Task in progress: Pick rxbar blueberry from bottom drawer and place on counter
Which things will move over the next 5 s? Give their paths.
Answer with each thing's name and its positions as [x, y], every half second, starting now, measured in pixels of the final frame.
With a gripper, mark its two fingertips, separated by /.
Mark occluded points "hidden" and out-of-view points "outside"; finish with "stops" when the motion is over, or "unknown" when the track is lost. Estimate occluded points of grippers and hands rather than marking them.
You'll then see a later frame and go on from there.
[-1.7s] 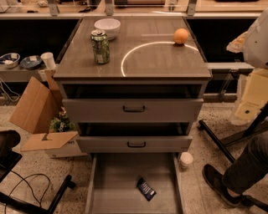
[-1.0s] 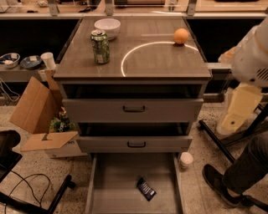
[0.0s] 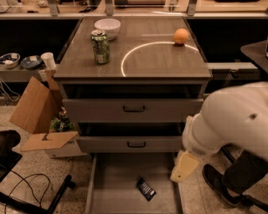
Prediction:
robot gripper: [176, 181]/[172, 176] [167, 191]/[166, 185] [159, 201]/[160, 193] [151, 203]/[153, 195] [150, 196]/[154, 188] [155, 194]/[160, 187] [155, 192]/[160, 185] [151, 193]/[157, 185] [149, 195]/[155, 187] [144, 199]/[152, 188] [141, 200]/[150, 189]

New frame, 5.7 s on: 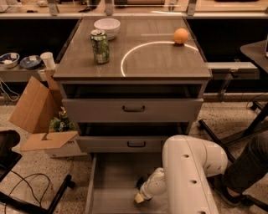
dark blue rxbar snack bar: [146, 189] [142, 193] [137, 197] [143, 195] [146, 194] [148, 193] [150, 180] [153, 160] [159, 155] [163, 148] [175, 136]
robot gripper: [137, 201]/[147, 189] [138, 199]/[145, 192] [139, 198]/[142, 195] [145, 197]/[148, 194] [149, 197]/[151, 193] [151, 197]/[153, 193] [153, 183]/[155, 180] [154, 163]/[157, 160] [159, 158]/[162, 154] [163, 150]/[166, 147] [175, 137]/[178, 133]

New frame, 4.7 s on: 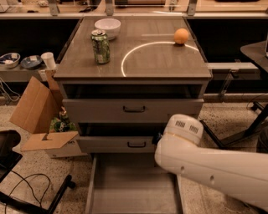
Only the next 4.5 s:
dark blue rxbar snack bar: [165, 146] [177, 128] [183, 102] [186, 72] [190, 42] [188, 23] [177, 25] [171, 37] [171, 38] [176, 56]
robot gripper: [165, 148]/[167, 145] [177, 128]/[180, 125] [183, 102]/[186, 98] [187, 72]/[190, 68] [191, 42]/[193, 38] [190, 23]/[193, 19] [179, 27]/[182, 23] [173, 39]/[176, 34] [173, 40]/[176, 35] [164, 45]/[178, 35]

